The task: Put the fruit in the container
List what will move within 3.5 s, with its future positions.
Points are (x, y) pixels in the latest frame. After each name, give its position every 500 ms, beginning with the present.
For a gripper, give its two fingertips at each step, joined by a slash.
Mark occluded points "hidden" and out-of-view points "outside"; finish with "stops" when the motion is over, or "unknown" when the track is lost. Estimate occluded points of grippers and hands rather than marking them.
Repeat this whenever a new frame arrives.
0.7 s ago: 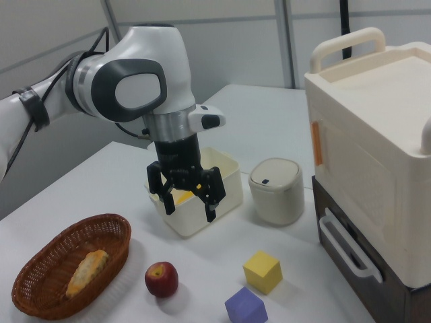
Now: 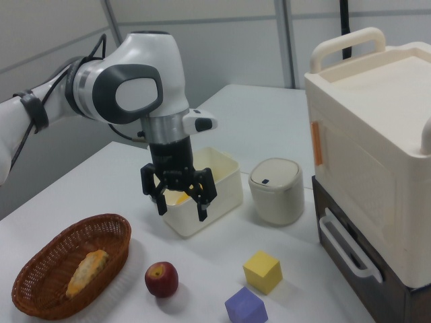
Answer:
red apple: (162, 279) (162, 279) (162, 279) (162, 279) (162, 275) (166, 261) (178, 230) (190, 199)
gripper: (203, 219)/(166, 214) (186, 235)/(150, 232) (178, 259)/(144, 255) (173, 275)/(142, 271) (174, 274)/(149, 271) (177, 251)/(154, 249) (176, 193)/(157, 186) (181, 162)/(164, 146)

